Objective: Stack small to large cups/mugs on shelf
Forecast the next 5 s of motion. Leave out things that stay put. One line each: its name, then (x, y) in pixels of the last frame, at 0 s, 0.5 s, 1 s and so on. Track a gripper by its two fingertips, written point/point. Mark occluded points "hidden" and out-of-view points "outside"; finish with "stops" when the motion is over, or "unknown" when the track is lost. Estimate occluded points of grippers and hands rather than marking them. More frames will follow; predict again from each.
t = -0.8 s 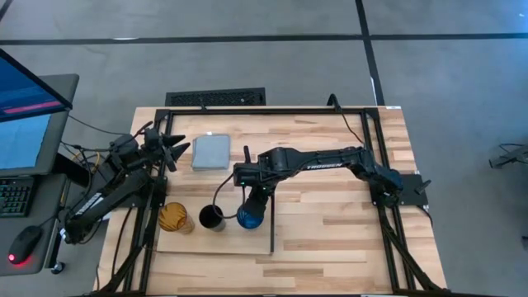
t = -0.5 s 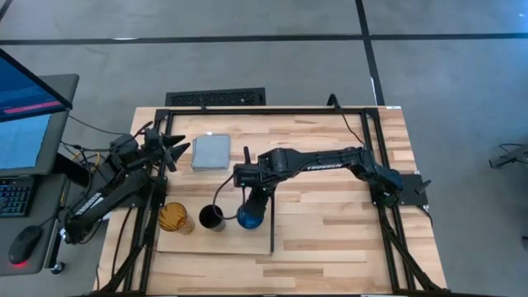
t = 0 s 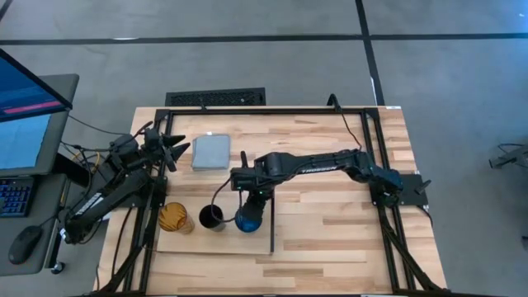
robot's left gripper: (186, 136)/(190, 143) (186, 136)/(190, 143) (185, 135)/(190, 142) (182, 128)/(187, 136) (181, 126)/(186, 133) (176, 122)/(182, 127) (177, 122)/(183, 128) (171, 118)/(179, 124) (180, 124)/(187, 129) (187, 128)/(194, 134) (189, 130)/(195, 136)
robot's right gripper: (254, 206)/(256, 201) (253, 193)/(255, 188) (257, 139)/(260, 133) (286, 114)/(288, 108) (320, 134)/(320, 128) (329, 148)/(328, 141) (337, 144)/(336, 139) (340, 136)/(341, 131) (339, 141)/(340, 136) (338, 145)/(339, 139) (337, 146)/(338, 140)

